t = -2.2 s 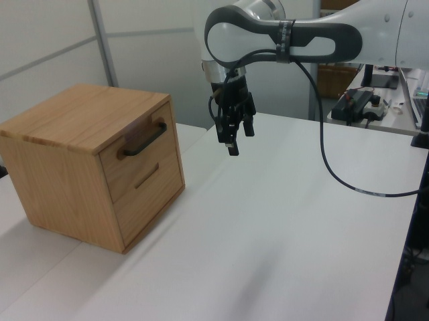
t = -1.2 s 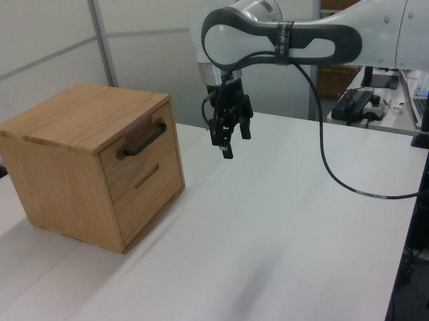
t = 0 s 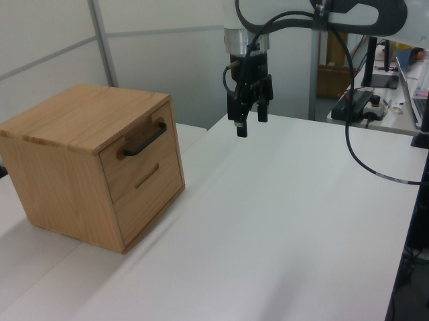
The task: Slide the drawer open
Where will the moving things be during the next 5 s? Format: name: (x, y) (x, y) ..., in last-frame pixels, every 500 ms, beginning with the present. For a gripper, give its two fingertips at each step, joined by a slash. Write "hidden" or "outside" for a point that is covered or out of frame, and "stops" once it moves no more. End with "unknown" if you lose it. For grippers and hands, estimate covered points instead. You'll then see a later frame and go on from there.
gripper: (263, 122)/(243, 136) (260, 121)/(248, 135) (268, 116)/(256, 130) (287, 119)/(281, 133) (273, 124)/(258, 144) (236, 142)/(201, 147) (224, 139)/(189, 135) (193, 150)/(164, 141) (175, 139)/(150, 124) (171, 148)/(152, 137) (157, 144)/(152, 141)

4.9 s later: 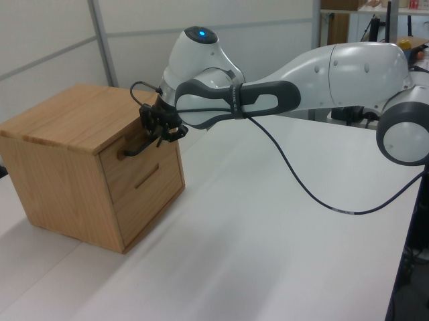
wooden drawer with black handle: (111, 146) (118, 147) (130, 151) (153, 157) (170, 161) stops
gripper: (159, 145)/(151, 140) (158, 145)/(156, 144) (179, 149)/(176, 148) (206, 155)/(203, 154) (232, 162)/(224, 160) (242, 159)/(214, 153) (264, 141)/(228, 145) (284, 135)/(264, 152) (288, 131)/(275, 151) (288, 129)/(276, 149) (289, 127)/(275, 146)

